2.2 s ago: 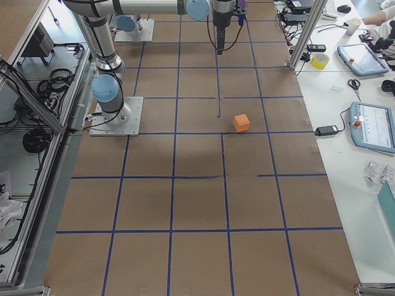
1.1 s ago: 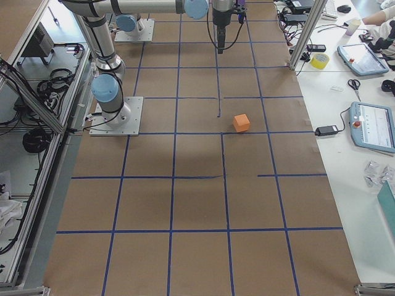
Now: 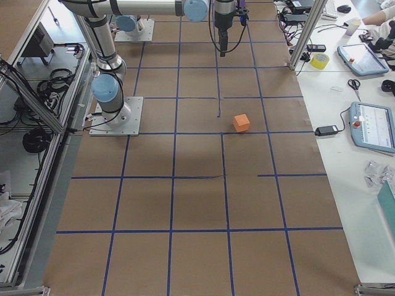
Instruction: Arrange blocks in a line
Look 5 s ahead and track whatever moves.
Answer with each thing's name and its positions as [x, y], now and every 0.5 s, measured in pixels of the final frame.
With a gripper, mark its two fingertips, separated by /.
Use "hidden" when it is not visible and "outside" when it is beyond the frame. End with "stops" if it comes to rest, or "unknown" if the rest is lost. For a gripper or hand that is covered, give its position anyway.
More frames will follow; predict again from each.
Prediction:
orange block: [241, 123] [241, 123] [241, 123] [241, 123] [241, 123] [241, 123] [241, 112] [240, 98] [237, 83] [234, 69] [231, 59]
robot's right gripper: [221, 44]/[222, 56] [227, 62]/[227, 75] [241, 80]/[245, 92] [246, 100]/[254, 112] [246, 110]/[254, 122] [242, 117]/[250, 130] [243, 120]/[248, 128] [242, 93]/[244, 101] [237, 65]/[237, 72] [235, 57]/[235, 64] [233, 56]/[233, 62]

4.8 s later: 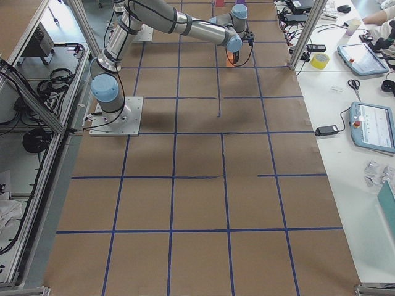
robot's left gripper: outside outside outside outside [231, 15]/[234, 23] [234, 36]/[237, 44] [234, 46]/[237, 54] [234, 50]/[237, 58] [237, 48]/[239, 56] [230, 50]/[233, 59] [229, 55]/[231, 61]
robot's right gripper: [233, 56]/[234, 63] [232, 54]/[233, 62] [233, 44]/[234, 55] [230, 36]/[232, 47] [225, 45]/[229, 55] [227, 49]/[230, 60] stops

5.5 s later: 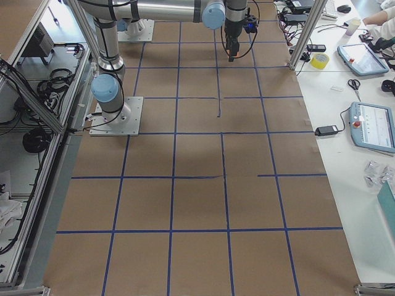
robot's left gripper: [235, 44]/[238, 49] [239, 21]/[242, 26] [237, 4]/[239, 8] outside outside outside outside outside outside/[230, 2] stops
robot's right gripper: [228, 50]/[231, 61] [227, 48]/[229, 59] [228, 48]/[230, 59] [229, 46]/[231, 57] [225, 41]/[228, 52] stops

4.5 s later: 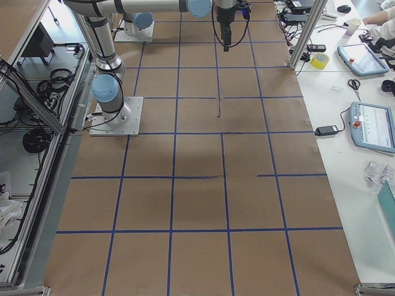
robot's left gripper: outside/[230, 3] outside/[230, 4] [230, 0]/[230, 4] [230, 0]/[230, 4] [230, 0]/[230, 4] outside/[231, 4] outside/[232, 3] outside/[232, 4] outside/[232, 1] outside outside

